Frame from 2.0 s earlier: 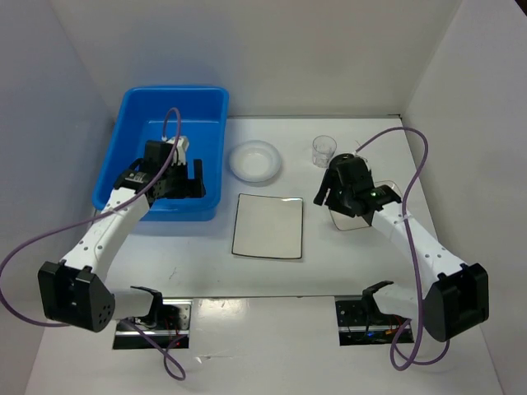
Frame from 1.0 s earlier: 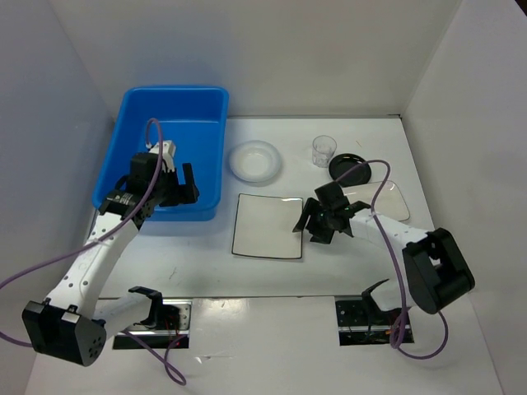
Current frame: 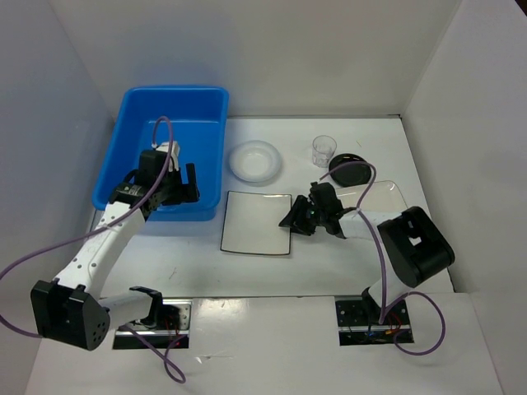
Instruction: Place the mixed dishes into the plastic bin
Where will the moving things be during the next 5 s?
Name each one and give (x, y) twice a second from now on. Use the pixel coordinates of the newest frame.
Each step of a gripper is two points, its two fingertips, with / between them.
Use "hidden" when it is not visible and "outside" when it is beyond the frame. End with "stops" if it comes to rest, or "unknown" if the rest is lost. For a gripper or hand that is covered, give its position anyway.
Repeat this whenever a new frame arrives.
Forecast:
square white plate with dark rim: (257, 223) (256, 223) (256, 223) (254, 222) (251, 220) (252, 215) (272, 209) (280, 183) (269, 147) (256, 147) (254, 148)
robot's left gripper: (170, 196)/(198, 193) (178, 173)/(202, 170) (193, 191)/(215, 189) (196, 199)/(219, 197) (194, 199)/(217, 197) (193, 198)/(215, 196) (193, 197)/(217, 195) (178, 174)/(204, 171) (183, 154)/(209, 151) (219, 157)/(232, 157) (219, 160)/(230, 161)
robot's right gripper: (281, 225)/(289, 229) (280, 226)/(289, 230) (284, 231)/(292, 235) (275, 228)/(283, 231) (270, 225)/(277, 228) (270, 219)/(270, 219) (290, 212)/(291, 212) (307, 194)/(308, 194) (288, 148)/(290, 148) (277, 147)/(279, 148) (276, 147)/(277, 147)

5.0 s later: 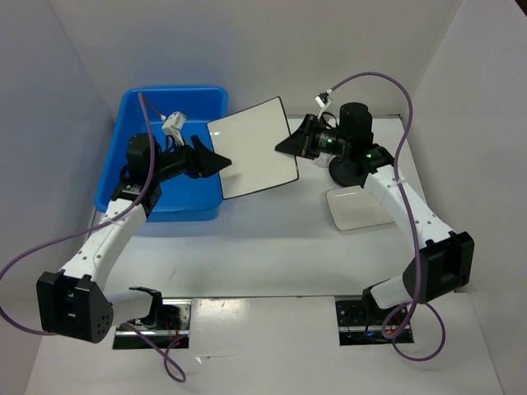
square white plate with dark rim: (254, 148) (254, 152) (253, 155) (256, 149) (255, 148) (252, 156) (252, 158) (212, 129) (174, 131) (171, 153) (176, 157)
robot's left gripper: (219, 160)/(231, 161) (211, 159)/(225, 161) (214, 166)/(227, 167) (222, 162)/(224, 162) (224, 161)/(226, 161) (228, 162)/(229, 162) (229, 161)/(229, 161) (207, 135)/(208, 135) (154, 140)/(155, 138) (157, 156)/(158, 155) (161, 163)/(162, 160)
robot's right gripper: (276, 147)/(277, 147) (277, 150)/(278, 150) (275, 150)/(277, 150) (279, 145)/(281, 145) (278, 144)/(279, 144) (275, 153)/(276, 154) (275, 153)/(278, 156) (292, 140)/(302, 146) (298, 145)/(309, 147) (297, 150)/(309, 152) (298, 150)/(310, 152)

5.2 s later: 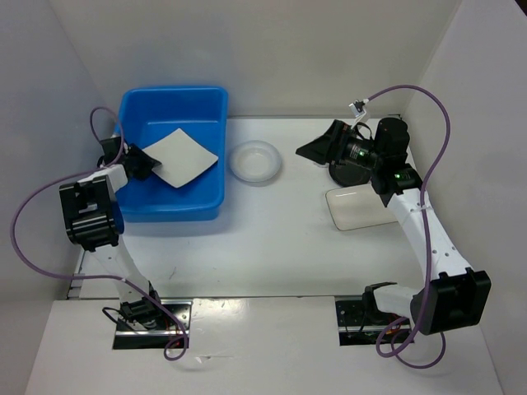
rounded rectangular white plate: (367, 206) (367, 206) (367, 206) (367, 206) (367, 206) (367, 206) (365, 202) (361, 200) (349, 205) (329, 214) (313, 219)
robot's left gripper: (155, 169)/(160, 162) (150, 173)/(159, 163) (121, 128)/(141, 111) (170, 163)/(188, 150) (168, 158)/(186, 145) (167, 161)/(186, 149) (166, 161)/(185, 149) (166, 162)/(185, 149) (167, 163)/(186, 151) (169, 167)/(188, 155) (170, 170)/(189, 158)
robot's right gripper: (298, 150)/(310, 152) (298, 151)/(310, 153) (329, 148)/(347, 163) (370, 201)/(382, 223) (371, 223)/(377, 237) (370, 219)/(373, 228) (371, 217)/(371, 221) (369, 218)/(369, 218) (362, 222)/(362, 222) (345, 230)/(345, 230) (327, 233)/(327, 233)

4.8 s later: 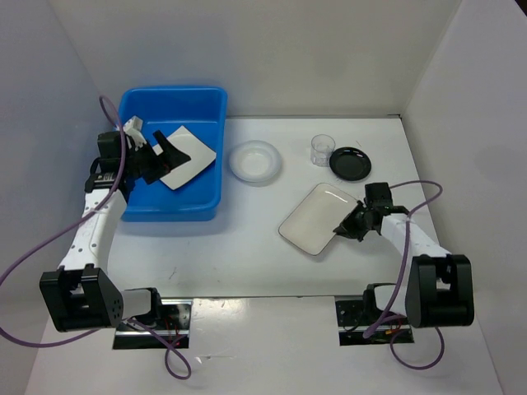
rounded rectangular white plate: (319, 219) (305, 218) (307, 219) (308, 219) (306, 210) (313, 214) (308, 209) (302, 208) (290, 204) (288, 199) (286, 187)
robot's left gripper: (170, 169)/(189, 157) (171, 170)/(189, 158) (169, 171)/(189, 160) (170, 172)/(189, 161) (170, 173)/(189, 162) (187, 160)/(204, 156) (241, 175)/(251, 178) (244, 181)/(258, 185) (261, 190)/(271, 192) (270, 189)/(275, 190) (275, 185)/(275, 185)
robot's right gripper: (336, 232)/(336, 232) (324, 231)/(324, 231) (323, 229)/(327, 233) (326, 230)/(329, 234) (321, 221)/(321, 221) (329, 223)/(329, 223) (327, 220)/(327, 220) (322, 217)/(322, 217) (312, 211)/(312, 211) (309, 208)/(309, 208) (307, 207)/(308, 207)

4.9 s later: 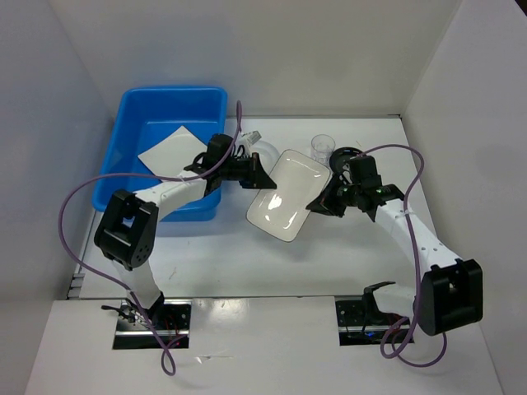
rounded rectangular white plate: (288, 195) (281, 169) (204, 134) (167, 138) (175, 156) stops
robot's left gripper: (276, 186)/(276, 186) (269, 173)/(269, 173) (195, 109)/(195, 109) (146, 139)/(146, 139) (160, 158)/(160, 158) (163, 154)/(163, 154) (161, 160)/(164, 157) (144, 160)/(159, 148) (133, 122)/(151, 107) (174, 154)/(189, 140) (176, 160)/(192, 147)
robot's right gripper: (308, 207)/(308, 207) (297, 182)/(310, 193) (309, 178)/(322, 190) (309, 181)/(322, 193) (311, 181)/(324, 193) (311, 181)/(324, 194) (312, 181)/(325, 194) (302, 188)/(316, 201) (289, 179)/(304, 190) (275, 167)/(288, 176) (270, 168)/(272, 170)

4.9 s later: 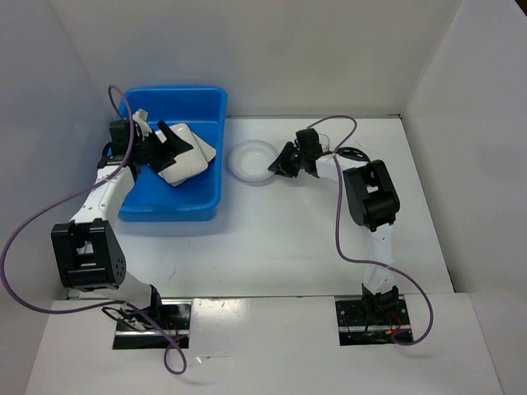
round translucent white plate: (254, 160) (249, 159) (255, 155) (265, 138) (258, 135) (252, 136) (249, 136) (231, 123) (191, 115) (178, 136) (182, 149)
robot's left gripper: (176, 160)/(192, 146) (175, 164)/(191, 150) (178, 161)/(194, 149) (197, 141)/(210, 132) (218, 143)/(227, 136) (230, 138)/(231, 137) (229, 135)/(230, 134) (202, 109)/(202, 109) (180, 109)/(180, 109) (153, 132)/(153, 132) (159, 144)/(159, 144)
robot's right gripper: (270, 168)/(273, 171) (267, 166)/(268, 167) (273, 155)/(273, 155) (285, 141)/(285, 141) (283, 136)/(283, 136) (276, 138)/(276, 138) (269, 135)/(275, 140) (275, 124)/(285, 133) (283, 124)/(293, 132) (315, 133)/(325, 142) (327, 136)/(337, 145)

